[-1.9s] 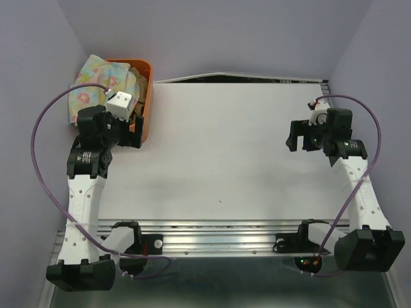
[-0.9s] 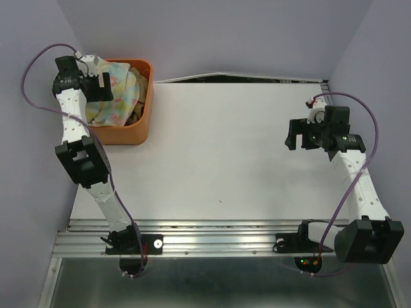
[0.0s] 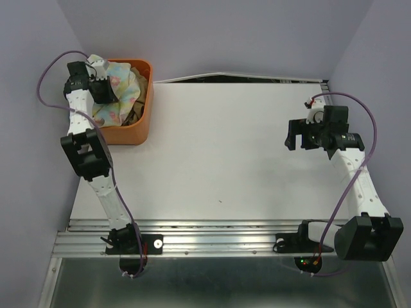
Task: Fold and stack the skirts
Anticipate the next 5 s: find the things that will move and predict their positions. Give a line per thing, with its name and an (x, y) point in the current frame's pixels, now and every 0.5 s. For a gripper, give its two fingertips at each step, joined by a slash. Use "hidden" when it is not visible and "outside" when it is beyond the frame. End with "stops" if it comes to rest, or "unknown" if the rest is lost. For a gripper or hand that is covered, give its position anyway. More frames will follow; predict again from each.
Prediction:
pastel floral skirt: (109, 95) (134, 75) (195, 101) (237, 131) (242, 134) (242, 133) (242, 133) (242, 133) (241, 133) (241, 132) (245, 141)
robot's left gripper: (117, 100)/(117, 100) (108, 42)/(108, 42) (205, 58)/(205, 58) (250, 115)/(250, 115) (233, 102)/(248, 114) (198, 121)/(211, 126) (200, 119)/(214, 125) (203, 123)/(216, 128) (203, 121)/(216, 126) (206, 118)/(218, 122) (199, 128)/(211, 130)
robot's right gripper: (286, 142)/(307, 140) (286, 140)/(307, 137) (286, 135)/(307, 133) (287, 135)/(307, 133) (279, 143)/(290, 142) (260, 157)/(267, 163) (245, 162)/(251, 169) (241, 150)/(248, 162) (238, 155)/(240, 157) (241, 145)/(241, 145) (248, 127)/(248, 127)

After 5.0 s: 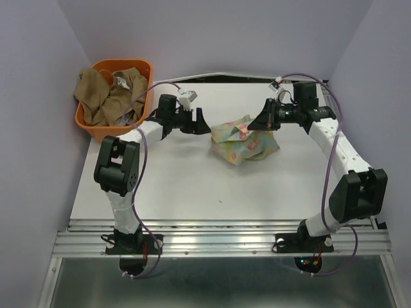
pastel floral skirt: (245, 141) (250, 139) (254, 139) (260, 129) (254, 105) (248, 78) (242, 116) (236, 138) (236, 142) stops
robot's left gripper: (199, 128)/(211, 131) (201, 134)/(209, 147) (222, 143)/(225, 160) (226, 138)/(226, 138) (204, 69)/(204, 69) (203, 48)/(203, 48) (195, 116)/(198, 119) (199, 136)/(206, 149) (191, 150)/(198, 159) (190, 146)/(200, 156) (187, 149)/(196, 159)
robot's right gripper: (248, 127)/(248, 127) (258, 124)/(258, 124) (262, 124)/(262, 124) (273, 107)/(273, 107) (285, 76)/(285, 76) (284, 45)/(284, 45) (273, 107)/(280, 102) (282, 147)/(290, 140) (242, 159)/(249, 153) (239, 167)/(243, 163) (252, 158)/(252, 158)

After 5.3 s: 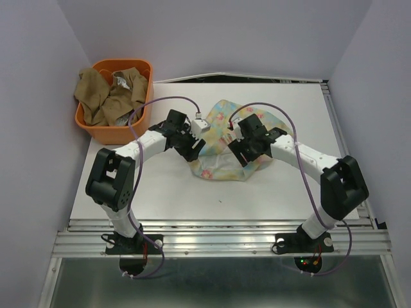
pastel floral skirt: (238, 142) (240, 141) (238, 140) (233, 140) (217, 142) (202, 146) (201, 144) (201, 144) (225, 107) (248, 88) (244, 120)
robot's left gripper: (188, 147)/(197, 158) (189, 148)/(198, 158) (200, 150)/(207, 160) (191, 144)/(191, 144) (189, 98)/(189, 98) (186, 125)/(186, 125) (184, 130)/(184, 130) (184, 126)/(184, 126) (195, 71)/(195, 71) (192, 41)/(192, 41) (201, 137)/(204, 141)
robot's right gripper: (242, 161)/(254, 152) (250, 161)/(250, 161) (252, 154)/(252, 154) (271, 142)/(271, 142) (275, 122)/(279, 120) (229, 172)/(234, 164) (199, 187)/(199, 175) (200, 180)/(200, 180) (265, 89)/(265, 89) (294, 51)/(294, 51) (276, 149)/(280, 139)

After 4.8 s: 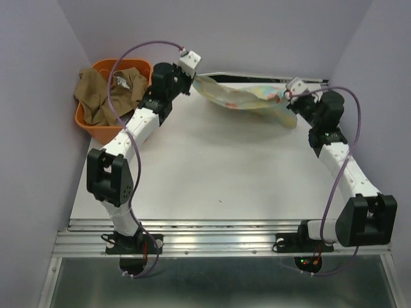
pastel floral skirt: (249, 100) (238, 143) (238, 143) (237, 143) (232, 144) (230, 144) (229, 153) (228, 163) (229, 167) stops
robot's left gripper: (194, 77)/(194, 77) (196, 146)/(201, 158) (194, 140)/(201, 145) (196, 138)/(203, 142) (203, 112)/(213, 120) (199, 119)/(210, 128) (202, 165)/(207, 175) (200, 174)/(204, 185) (205, 91)/(213, 102) (198, 105)/(206, 113) (198, 113)/(203, 120)
robot's right gripper: (287, 89)/(288, 88) (275, 170)/(283, 149) (268, 132)/(276, 122) (274, 162)/(280, 154) (244, 161)/(249, 151) (264, 151)/(271, 145) (264, 170)/(269, 162) (265, 194)/(268, 183) (262, 122)/(271, 112) (262, 127)/(270, 118) (266, 123)/(269, 119)

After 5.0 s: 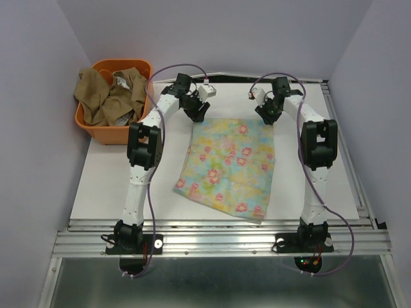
pastel floral skirt: (229, 167) (230, 164) (235, 154) (233, 139) (229, 148) (228, 157) (229, 161) (230, 164) (230, 165) (227, 162) (220, 155)
robot's left gripper: (198, 114)/(203, 121) (199, 119)/(201, 121) (200, 117)/(200, 117) (195, 100)/(195, 100) (184, 141)/(184, 141) (188, 157)/(188, 157) (193, 155)/(193, 155) (190, 175)/(191, 178) (193, 159)/(197, 169) (192, 181)/(192, 181) (199, 170)/(201, 174)
robot's right gripper: (266, 123)/(269, 119) (267, 122)/(267, 122) (268, 104)/(268, 104) (274, 89)/(274, 89) (265, 140)/(265, 140) (266, 152)/(266, 152) (272, 149)/(272, 149) (269, 184)/(275, 172) (261, 181)/(267, 170) (266, 177)/(266, 177) (263, 148)/(272, 137)

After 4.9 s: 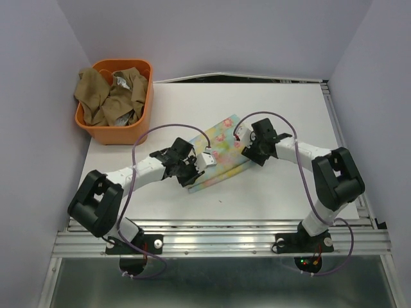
pastel floral skirt: (220, 155) (220, 155) (220, 155) (220, 155) (221, 155) (221, 155) (223, 152) (225, 149) (228, 142) (231, 137) (231, 137)
robot's left gripper: (193, 180)/(194, 183) (217, 151)/(219, 155) (227, 167)/(229, 170) (233, 160)/(235, 165) (234, 168)/(234, 168) (237, 168)/(237, 168) (240, 174)/(240, 174) (240, 171)/(242, 175) (218, 154)/(222, 164) (205, 161)/(207, 173) (212, 162)/(210, 173)
robot's right gripper: (260, 159)/(266, 147) (260, 143)/(272, 136) (255, 168)/(261, 168) (253, 166)/(260, 167) (252, 166)/(258, 167) (251, 166)/(256, 168) (247, 163)/(257, 168) (251, 162)/(251, 162) (257, 132)/(259, 131) (254, 124)/(269, 118) (230, 142)/(240, 141)

